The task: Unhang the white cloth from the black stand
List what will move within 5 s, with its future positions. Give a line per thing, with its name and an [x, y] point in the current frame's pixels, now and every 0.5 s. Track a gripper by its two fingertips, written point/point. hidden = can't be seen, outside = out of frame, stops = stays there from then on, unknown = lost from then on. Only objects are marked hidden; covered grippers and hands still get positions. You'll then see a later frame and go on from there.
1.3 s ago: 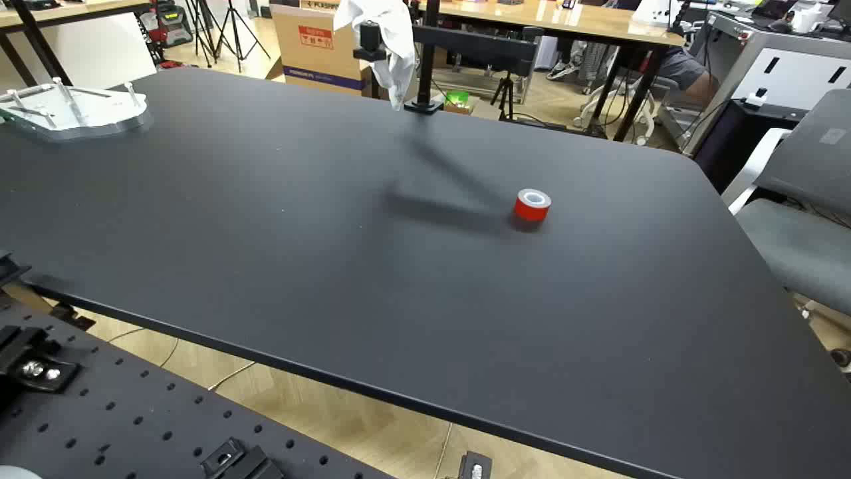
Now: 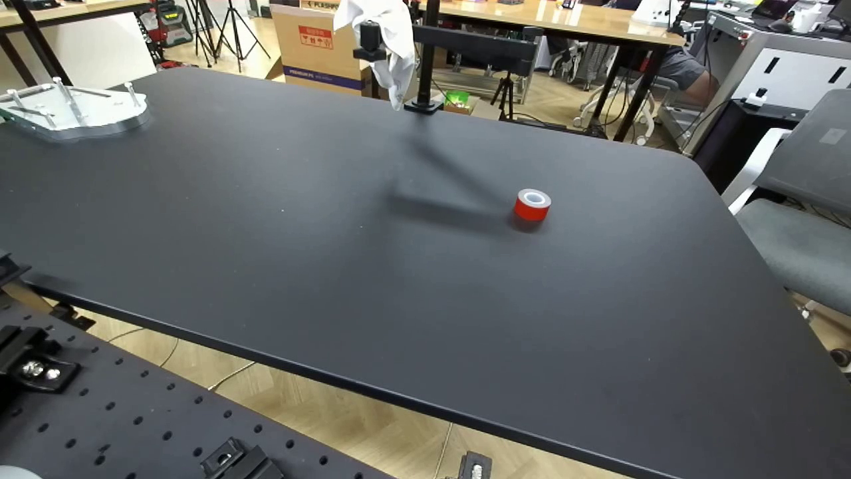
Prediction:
white cloth: [382, 39] [382, 39] [382, 39] [382, 39] [382, 39] [382, 40] [382, 42] [381, 41] [369, 42] [321, 66] [279, 106]

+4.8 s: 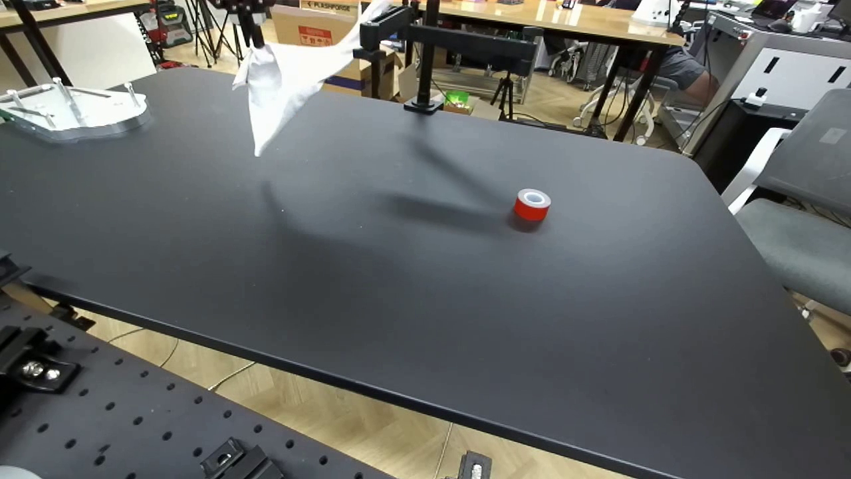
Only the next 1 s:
white cloth: [293, 81] [261, 139] [274, 156]
black robot gripper: [250, 48]/[261, 47] [249, 90]/[260, 88] [247, 80]/[289, 75]

